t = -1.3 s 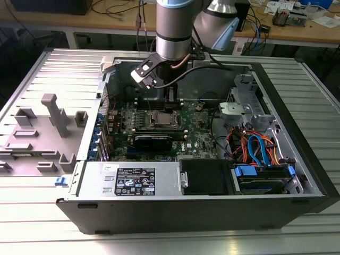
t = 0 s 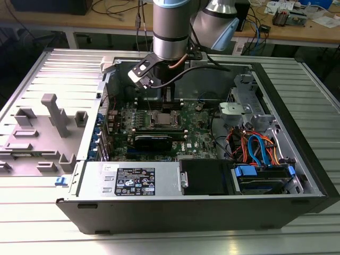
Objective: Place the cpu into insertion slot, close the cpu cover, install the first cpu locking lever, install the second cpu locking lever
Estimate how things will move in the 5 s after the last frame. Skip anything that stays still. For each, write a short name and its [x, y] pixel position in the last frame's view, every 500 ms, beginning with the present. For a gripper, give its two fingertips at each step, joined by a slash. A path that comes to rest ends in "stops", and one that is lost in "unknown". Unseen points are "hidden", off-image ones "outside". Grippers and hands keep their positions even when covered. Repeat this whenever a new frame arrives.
metal cpu socket cover: [155, 115] [155, 115] [155, 115] [155, 115] [156, 115] [157, 116] [158, 116] [159, 116] [160, 117] [161, 117] [163, 119]
gripper: [166, 112]/[166, 112] [166, 112]/[166, 112] [164, 112]/[164, 112] [159, 114]/[159, 114] [157, 116]/[157, 116] [156, 118]/[156, 118] [156, 119]/[156, 119] [156, 120]/[156, 120] [156, 119]/[156, 118] [159, 118]/[159, 118] [163, 118]/[163, 118]

